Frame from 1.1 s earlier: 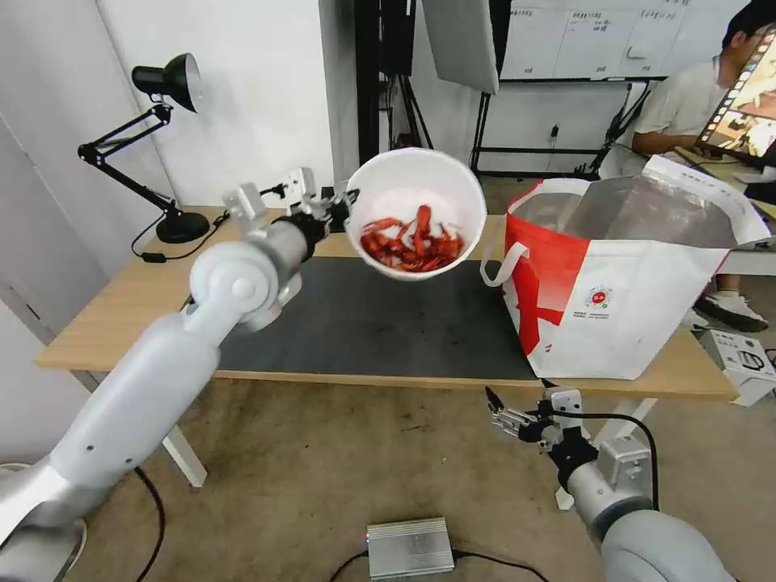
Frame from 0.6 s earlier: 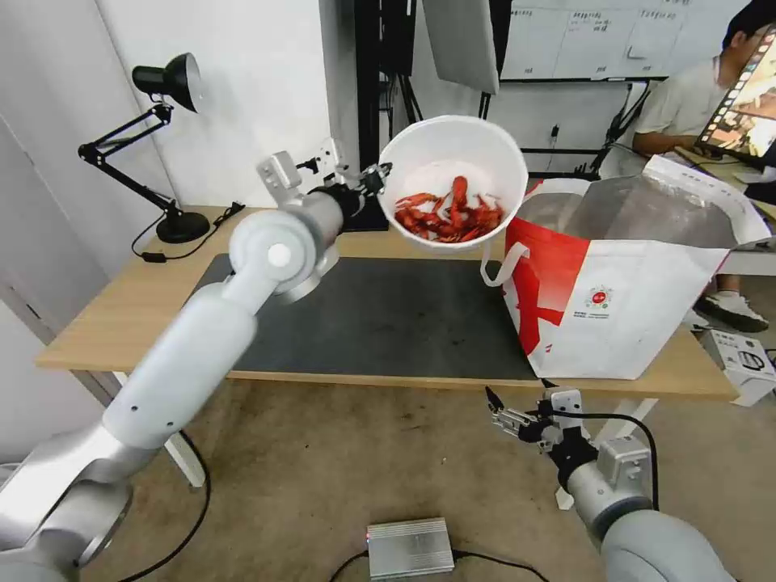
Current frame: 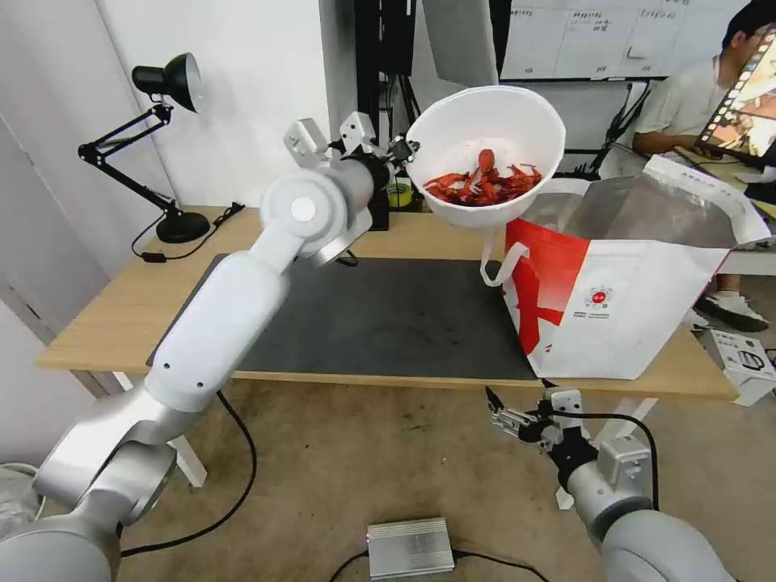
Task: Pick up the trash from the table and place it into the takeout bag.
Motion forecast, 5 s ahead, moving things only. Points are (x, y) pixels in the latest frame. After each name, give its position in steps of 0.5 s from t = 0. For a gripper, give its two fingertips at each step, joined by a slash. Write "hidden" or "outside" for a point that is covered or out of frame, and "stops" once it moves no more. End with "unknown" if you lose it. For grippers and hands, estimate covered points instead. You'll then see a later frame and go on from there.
white paper bowl with crayfish shells: (485, 160) (519, 148) (549, 159) (579, 170) (604, 182) (604, 195) hidden hidden hidden hidden hidden
robot's left gripper: (420, 143)/(420, 143) (449, 133)/(449, 133) (494, 122)/(495, 121) (533, 139)/(533, 139) (529, 162)/(530, 162) (536, 181)/(537, 181) (519, 179)/(536, 171) (498, 183)/(548, 161) (437, 192)/(489, 175) (361, 203)/(412, 192) (288, 217)/(340, 218)

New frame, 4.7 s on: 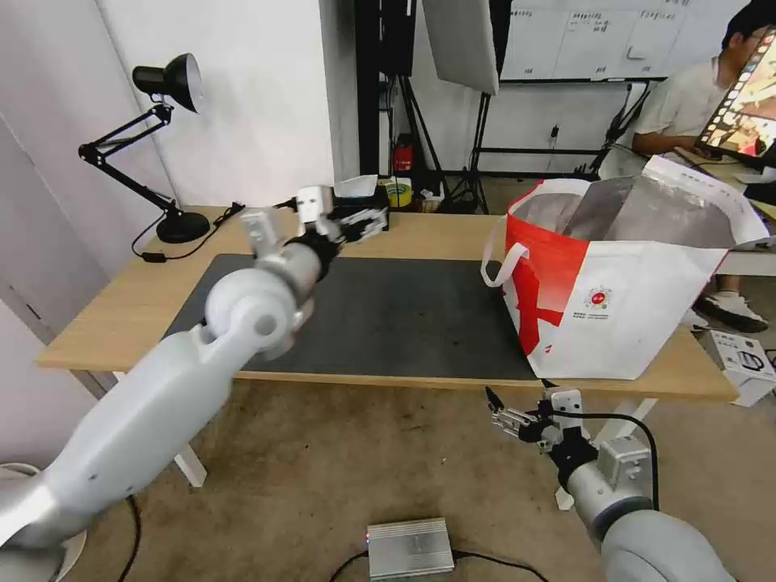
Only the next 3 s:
robot's left gripper: (336, 209)/(386, 202) (266, 243)/(318, 246) (256, 283)/(310, 289) (218, 322)/(274, 328) (195, 341)/(251, 340) (178, 356)/(235, 352) (180, 362)/(236, 357)

